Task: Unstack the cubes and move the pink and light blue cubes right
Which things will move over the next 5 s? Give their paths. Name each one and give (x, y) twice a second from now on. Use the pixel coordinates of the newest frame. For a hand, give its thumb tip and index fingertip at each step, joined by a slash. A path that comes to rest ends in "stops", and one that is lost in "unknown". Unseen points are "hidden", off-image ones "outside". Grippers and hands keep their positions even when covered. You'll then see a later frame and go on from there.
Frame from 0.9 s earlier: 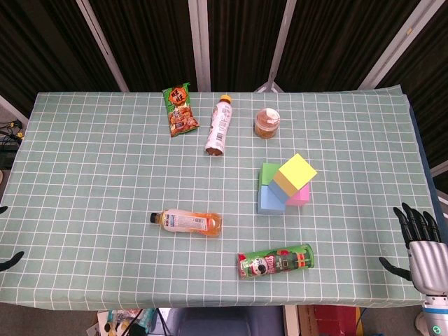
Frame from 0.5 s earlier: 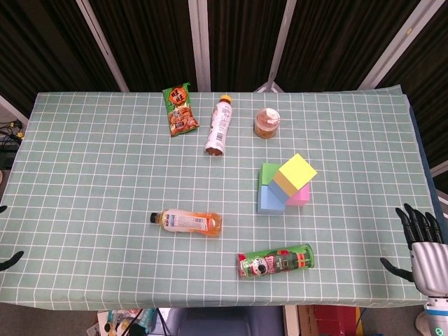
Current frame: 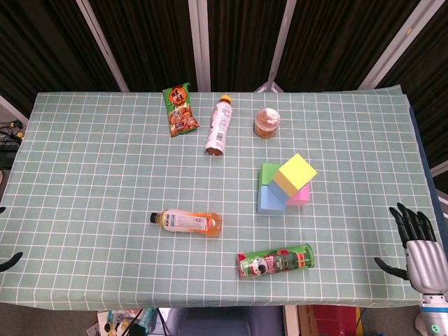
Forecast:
pink cube: (297, 192) (297, 192) (297, 192) (297, 192) (297, 192) (293, 191) (283, 184) (295, 179) (307, 184) (307, 189) (308, 189)
light blue cube: (272, 200) (272, 200) (272, 200) (272, 200) (272, 200) (267, 200) (251, 199) (242, 199) stops
light blue cube: (287, 184) (287, 184) (287, 184) (287, 184) (287, 184) (280, 183) (241, 179) (219, 176) stops
yellow cube: (295, 175) (295, 175) (295, 175) (295, 175) (295, 175) (279, 172) (219, 169) (181, 165) (178, 163) stops
green cube: (272, 177) (272, 177) (272, 177) (272, 177) (272, 177) (268, 177) (253, 175) (245, 173) stops
right robot hand: (374, 258)/(390, 208) (345, 235)/(355, 186) (317, 215)/(325, 167) (301, 207)/(309, 162) (292, 206)/(300, 164) (287, 204)/(293, 170) (276, 198)/(280, 166) (287, 193)/(292, 164) (299, 197)/(304, 161) (299, 206)/(302, 161) (290, 222)/(288, 173)

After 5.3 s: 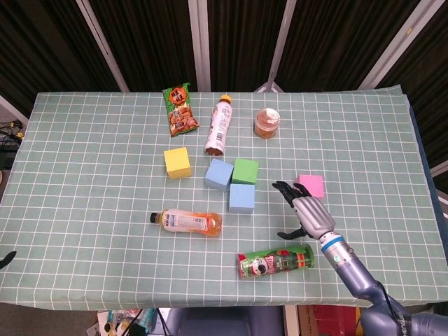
pink cube: (309, 189) (309, 189) (309, 189) (309, 189) (309, 189) (309, 189) (323, 192) (329, 192) stops
light blue cube: (242, 199) (242, 199) (242, 199) (242, 199) (242, 199) (252, 195) (292, 184) (296, 182) (290, 182) stops
light blue cube: (219, 175) (219, 175) (214, 173) (200, 170) stops
green cube: (245, 173) (245, 173) (239, 172) (227, 170) (230, 171) (242, 167) (246, 168) stops
right robot hand: (278, 234)/(272, 184) (265, 224)/(260, 177) (255, 220)/(250, 177) (241, 216)/(235, 175) (243, 215)/(238, 174) (252, 209)/(252, 176) (292, 198)/(295, 170) (296, 196)/(300, 168) (289, 196)/(293, 167) (314, 214)/(318, 179) (338, 232)/(344, 191)

